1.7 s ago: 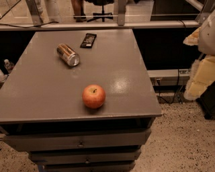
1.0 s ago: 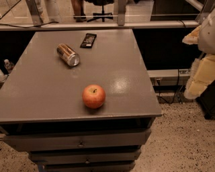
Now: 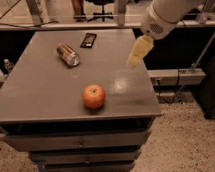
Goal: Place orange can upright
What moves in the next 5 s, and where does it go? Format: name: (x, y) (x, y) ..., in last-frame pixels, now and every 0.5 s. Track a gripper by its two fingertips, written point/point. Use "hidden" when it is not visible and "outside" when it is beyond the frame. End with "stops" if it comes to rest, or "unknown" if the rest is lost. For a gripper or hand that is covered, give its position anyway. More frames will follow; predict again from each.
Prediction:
robot gripper: (130, 66)/(142, 26) (119, 60)/(134, 23) (110, 54)/(128, 22) (102, 49)/(123, 21) (86, 45)/(112, 24) (67, 42)/(98, 30) (55, 42)/(89, 33) (49, 43)/(84, 34) (53, 46)/(87, 35) (53, 49)/(86, 37) (51, 52)/(84, 38)

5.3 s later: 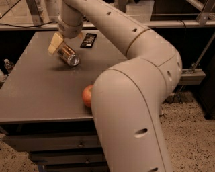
orange can: (68, 55) (68, 55) (68, 55) (68, 55) (68, 55) (70, 53) (70, 51) (73, 45) (74, 44) (75, 42) (73, 36)
robot gripper: (50, 54)/(82, 38) (51, 55)/(83, 40) (52, 57)/(84, 42) (52, 57)/(84, 44) (54, 59)/(81, 45) (61, 58)/(76, 47) (61, 56)/(76, 45) (63, 49)/(77, 39) (63, 45)/(75, 36) (63, 41)/(72, 32) (61, 33)/(70, 27)

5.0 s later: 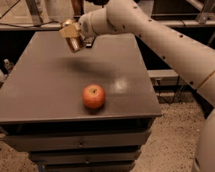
orange can: (73, 36) (71, 37) (72, 41) (73, 45) (74, 47) (74, 47) (74, 47) (74, 49) (75, 50) (75, 52) (75, 52)
robot gripper: (61, 33)/(70, 27) (60, 35)/(69, 28) (61, 38)/(70, 31) (63, 42)/(72, 35) (64, 44)/(73, 37) (64, 44)/(73, 37) (63, 45)/(73, 37) (64, 47)/(73, 39) (64, 48)/(74, 39) (61, 53)/(84, 39) (64, 56)/(92, 38)

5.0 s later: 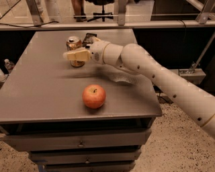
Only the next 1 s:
robot gripper: (64, 56)/(92, 38) (81, 55)/(112, 35) (105, 50)/(138, 30)

